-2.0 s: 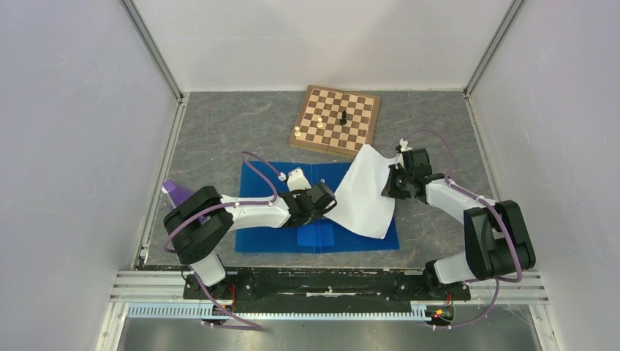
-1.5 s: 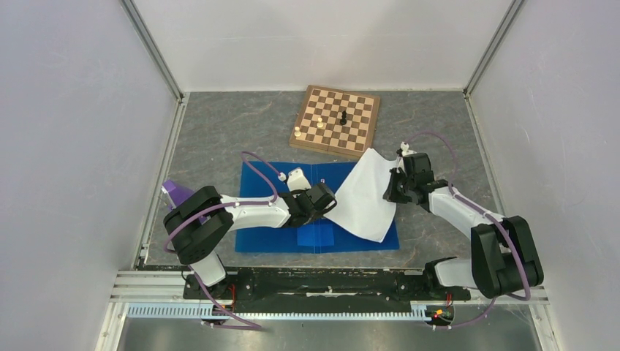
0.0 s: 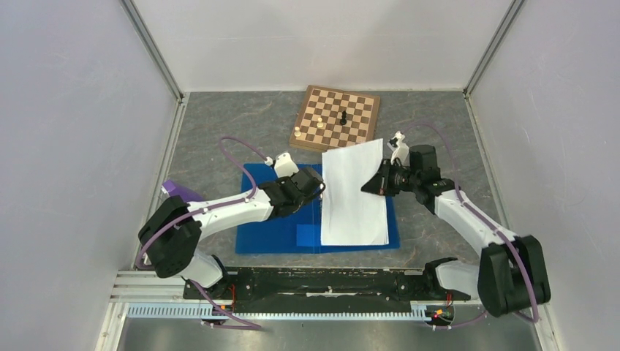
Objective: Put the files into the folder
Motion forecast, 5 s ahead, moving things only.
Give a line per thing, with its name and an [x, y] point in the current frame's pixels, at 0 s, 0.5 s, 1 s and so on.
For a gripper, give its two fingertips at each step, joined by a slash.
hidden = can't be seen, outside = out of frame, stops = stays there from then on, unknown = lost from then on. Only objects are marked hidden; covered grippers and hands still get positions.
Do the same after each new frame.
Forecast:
white paper sheets: [355, 194] [360, 203] stops
robot's left gripper: [308, 192]/[308, 192] [312, 198]/[312, 198] [314, 202]/[314, 202] [315, 204]/[315, 204] [316, 203]/[316, 203] [316, 203]/[316, 203] [316, 203]/[316, 203] [316, 203]/[316, 203] [316, 203]/[316, 203] [316, 203]/[316, 203] [311, 194]/[315, 193]
robot's right gripper: [362, 188]/[362, 188] [373, 198]/[374, 198] [374, 200]/[374, 200] [369, 201]/[369, 201] [368, 204]/[368, 204] [368, 203]/[368, 203] [366, 202]/[370, 201] [366, 200]/[376, 198] [369, 199]/[383, 198] [370, 203]/[392, 202] [374, 193]/[398, 191]

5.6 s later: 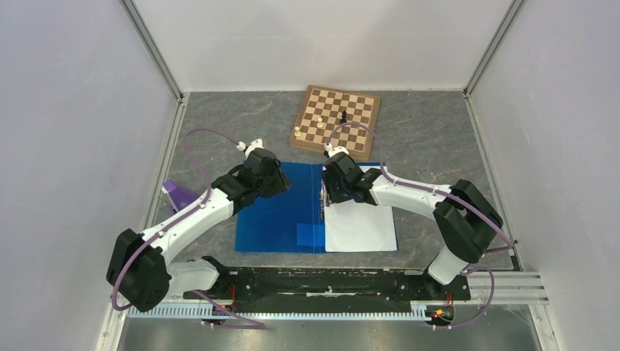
robot's left gripper: [280, 186]/[289, 183] [281, 189]/[290, 185] [283, 190]/[290, 187] [284, 191]/[291, 189] [289, 193]/[295, 190] [295, 191]/[301, 189] [267, 181]/[279, 176] [229, 200]/[245, 192] [223, 207]/[239, 198] [223, 207]/[239, 198] [236, 208]/[248, 202]
robot's right gripper: [329, 196]/[338, 193] [325, 195]/[331, 193] [326, 198]/[329, 198] [327, 199]/[328, 199] [331, 208]/[332, 208] [330, 207]/[331, 207] [318, 195]/[324, 193] [308, 192]/[315, 188] [313, 196]/[316, 194] [316, 198]/[317, 198] [322, 203]/[322, 203]

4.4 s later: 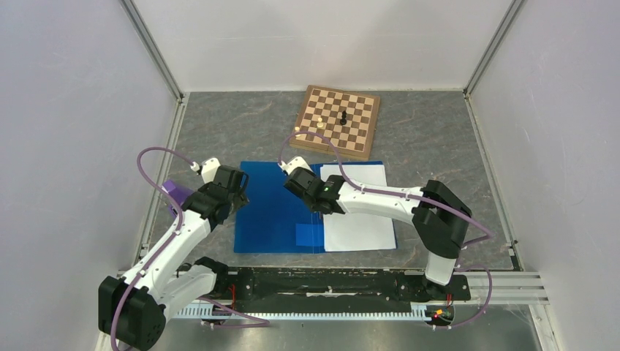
white paper sheets: [358, 208] [360, 207] [363, 207] [369, 207] [373, 207] [374, 207] [377, 207] stops
blue folder: [315, 208] [316, 206] [320, 204] [329, 203] [334, 203] [335, 202] [338, 202] stops
robot's left gripper: [223, 207]/[239, 198] [230, 207]/[244, 199] [251, 208]/[256, 205] [270, 231]/[270, 231] [280, 226]/[280, 226] [281, 224]/[281, 224] [284, 221]/[284, 221] [286, 220]/[286, 220] [280, 220]/[280, 220] stops
robot's right gripper: [315, 199]/[317, 197] [320, 202]/[320, 202] [324, 205]/[325, 205] [333, 204]/[333, 204] [337, 206]/[337, 206] [336, 208]/[337, 208] [341, 207]/[341, 207] stops

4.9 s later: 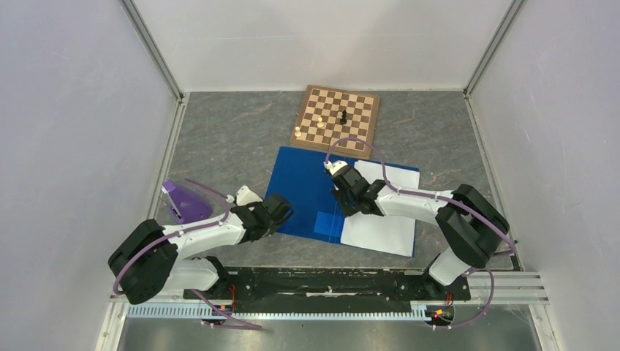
white paper sheets: [382, 208] [382, 208] [382, 208] [382, 208] [382, 208] [382, 208] [382, 208] [383, 207] [383, 207] [371, 208] [354, 212]
robot's left gripper: [277, 219]/[277, 219] [277, 219]/[277, 219] [277, 219]/[277, 219] [277, 219]/[277, 219] [274, 220]/[274, 220] [268, 221]/[268, 221] [248, 199]/[264, 189] [249, 199]/[256, 193] [264, 213]/[264, 213] [270, 192]/[270, 192] [285, 184]/[285, 184]
robot's right gripper: [345, 208]/[345, 208] [343, 207]/[343, 207] [344, 206]/[344, 206] [347, 205]/[349, 204] [345, 196]/[353, 193] [344, 196]/[351, 194] [345, 197]/[350, 195] [347, 203]/[350, 202] [343, 205]/[345, 204] [331, 209]/[333, 208] [310, 213]/[321, 210]

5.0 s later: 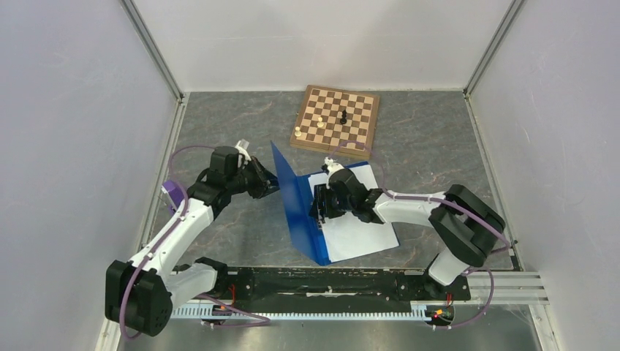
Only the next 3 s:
blue folder: [335, 208] [345, 205] [349, 211] stops
robot's left gripper: [285, 184]/[285, 184] [325, 193]/[326, 193] [336, 211]/[338, 210] [324, 203]/[328, 203] [302, 195]/[315, 195] [264, 154]/[286, 151] [257, 158]/[280, 156]
robot's right gripper: [310, 212]/[322, 210] [351, 171]/[376, 170] [371, 175]/[401, 173] [364, 184]/[392, 181] [359, 184]/[387, 180] [347, 164]/[375, 161] [346, 163]/[374, 159]

